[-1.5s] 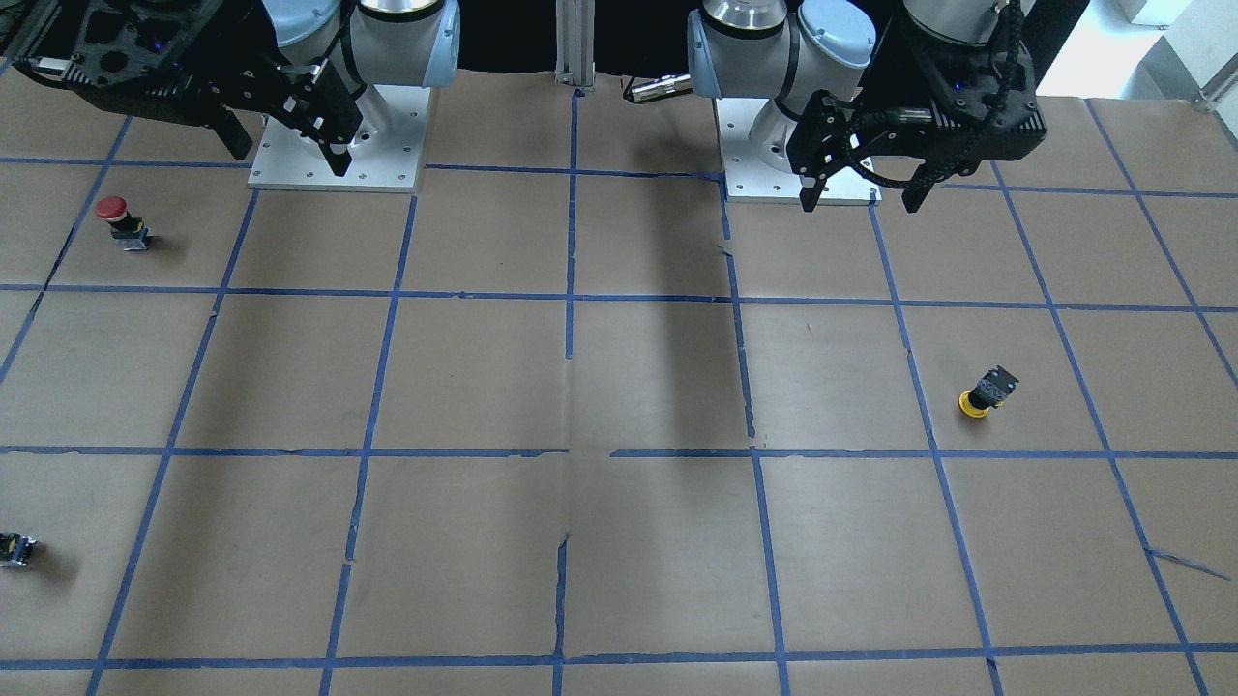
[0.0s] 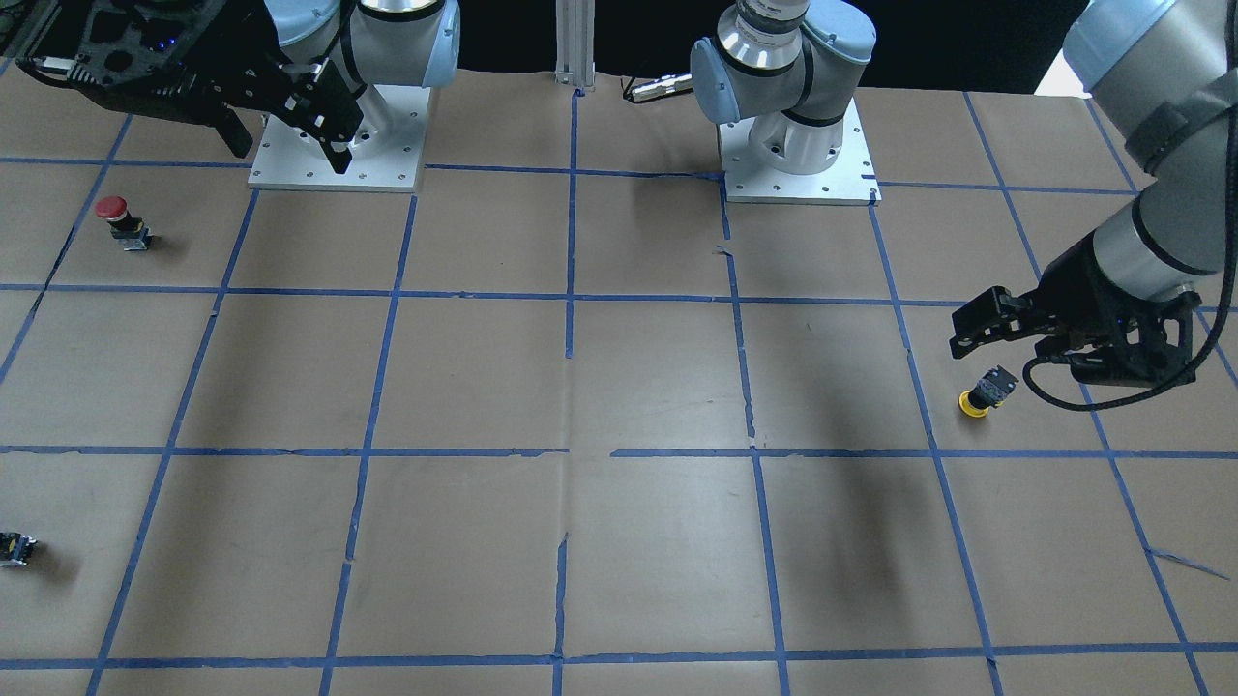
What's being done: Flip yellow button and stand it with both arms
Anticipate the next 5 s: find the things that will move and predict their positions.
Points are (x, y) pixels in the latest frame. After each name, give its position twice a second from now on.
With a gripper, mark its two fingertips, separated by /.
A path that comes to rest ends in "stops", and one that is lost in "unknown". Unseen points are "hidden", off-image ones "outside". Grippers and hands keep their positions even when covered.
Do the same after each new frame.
yellow push button: (988, 392) (988, 392) (988, 392) (988, 392) (988, 392) (988, 392) (988, 392) (985, 390) (948, 365) (873, 318) (746, 243)
robot's left gripper: (1034, 353)/(956, 350) (1057, 384)/(987, 369) (1030, 403)/(965, 369) (1007, 393)/(954, 347) (1026, 394)/(974, 347) (1026, 403)/(974, 356) (1019, 402)/(975, 363) (1009, 396)/(986, 375) (999, 383)/(976, 362) (888, 325)/(868, 303) (750, 264)/(739, 234)
robot's right gripper: (341, 164)/(251, 148) (343, 157)/(253, 142) (323, 159)/(231, 138) (322, 155)/(230, 134) (324, 159)/(233, 138) (322, 159)/(231, 138) (327, 158)/(236, 139) (330, 158)/(239, 139) (332, 158)/(242, 140) (350, 159)/(264, 143) (365, 162)/(313, 130)

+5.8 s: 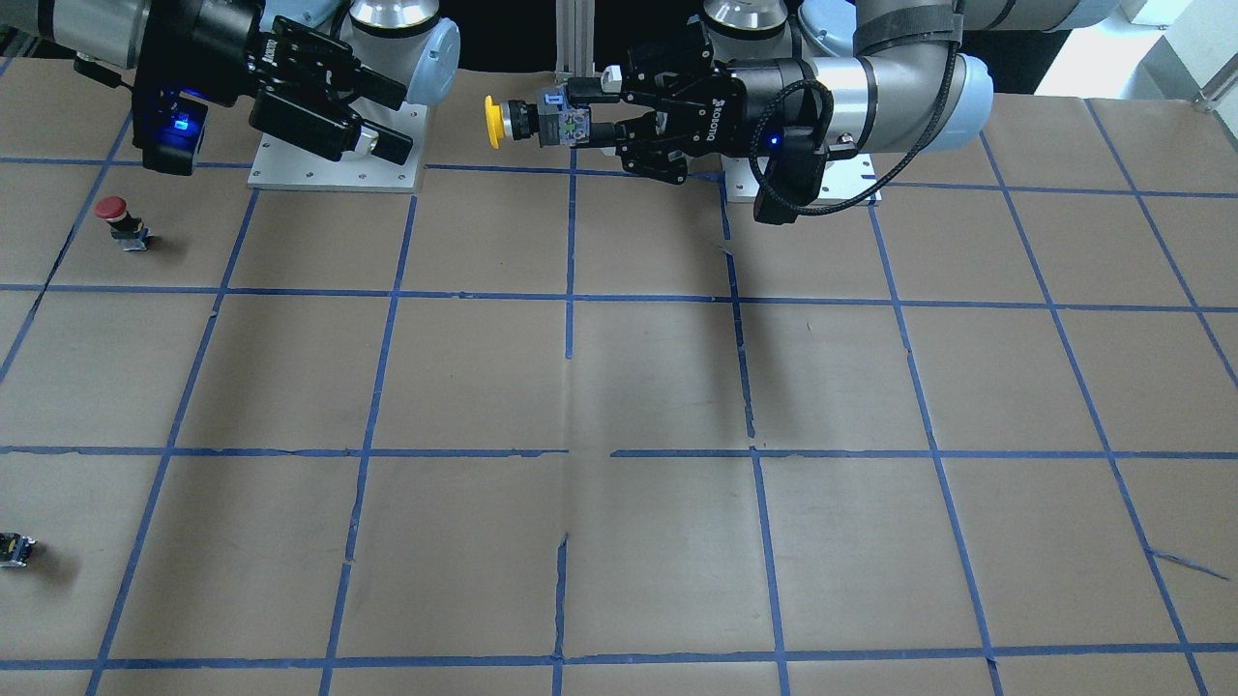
yellow push button: (540, 122) (530, 107) (523, 95) (520, 91) (517, 88) (516, 85) (515, 82) (515, 81) (515, 81) (513, 83) (502, 97)
robot's left gripper: (565, 134)/(566, 96) (549, 113)/(550, 73) (548, 112)/(549, 72) (542, 109)/(543, 69) (540, 107)/(540, 67) (539, 103)/(541, 62) (539, 101)/(541, 59) (539, 100)/(541, 59) (539, 101)/(541, 60) (539, 101)/(541, 60) (553, 127)/(558, 34)
robot's right gripper: (408, 147)/(404, 97) (388, 141)/(403, 82) (416, 122)/(431, 58) (456, 111)/(462, 46) (464, 116)/(471, 48) (468, 124)/(475, 55) (469, 118)/(478, 49) (474, 114)/(483, 54) (487, 100)/(492, 68) stops

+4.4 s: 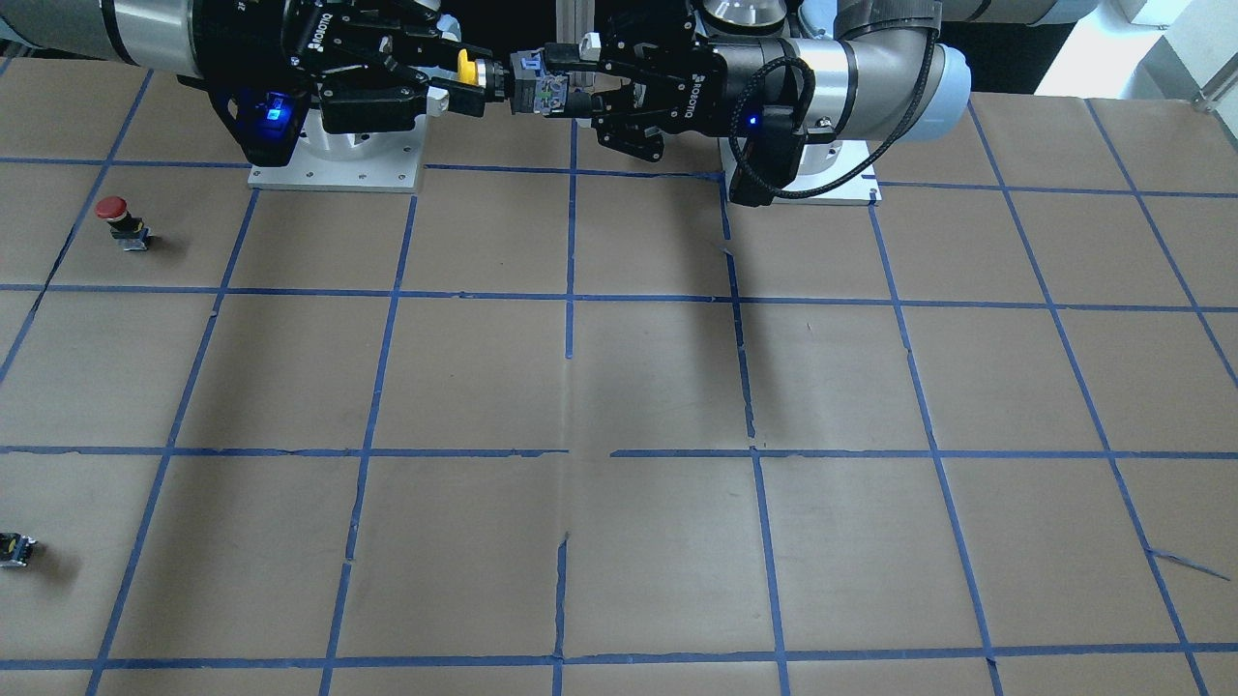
yellow push button: (515, 81) (504, 95) (488, 111) (400, 157) (296, 193) (191, 228) (113, 260) (77, 294) (52, 323) (57, 341) (63, 359)
robot's left gripper: (539, 101)/(541, 60) (552, 127)/(557, 34) (557, 136)/(559, 48) (625, 218)/(600, 162) (766, 283)/(712, 255) (896, 265)/(809, 252) (878, 264)/(781, 249) (930, 265)/(836, 257) (934, 254)/(838, 254) (922, 242)/(824, 240) (921, 243)/(823, 239)
robot's right gripper: (485, 97)/(491, 63) (483, 97)/(490, 63) (464, 124)/(464, 97) (388, 158)/(376, 141) (254, 168)/(225, 163) (171, 201)/(135, 206) (126, 238)/(89, 252) (86, 262)/(51, 282) (59, 296)/(29, 320) (54, 324)/(28, 350) (65, 334)/(44, 361)

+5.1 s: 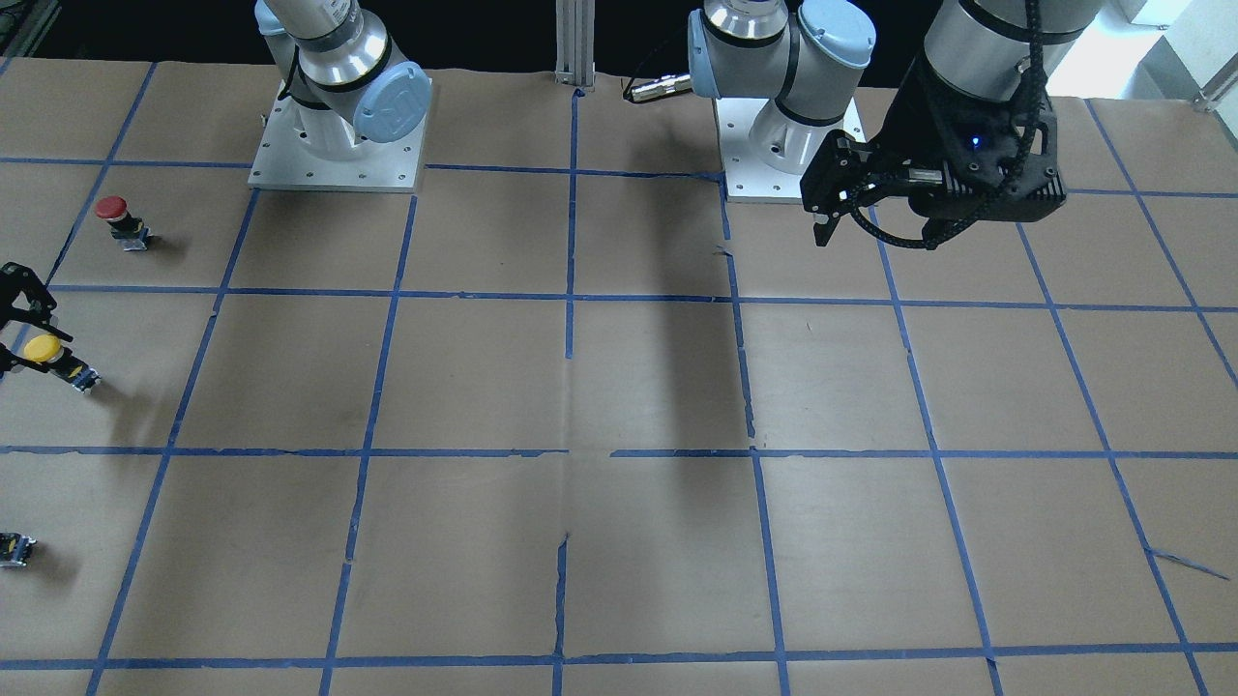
robot's right gripper: (66, 334)/(45, 361) (69, 336)/(49, 364) (73, 332)/(46, 369) (50, 321)/outside (23, 276)/outside (122, 238)/(28, 256) (256, 215)/(171, 199) (345, 165)/(260, 145) (368, 161)/(287, 145) (341, 189)/(257, 170) (338, 200)/(252, 180)

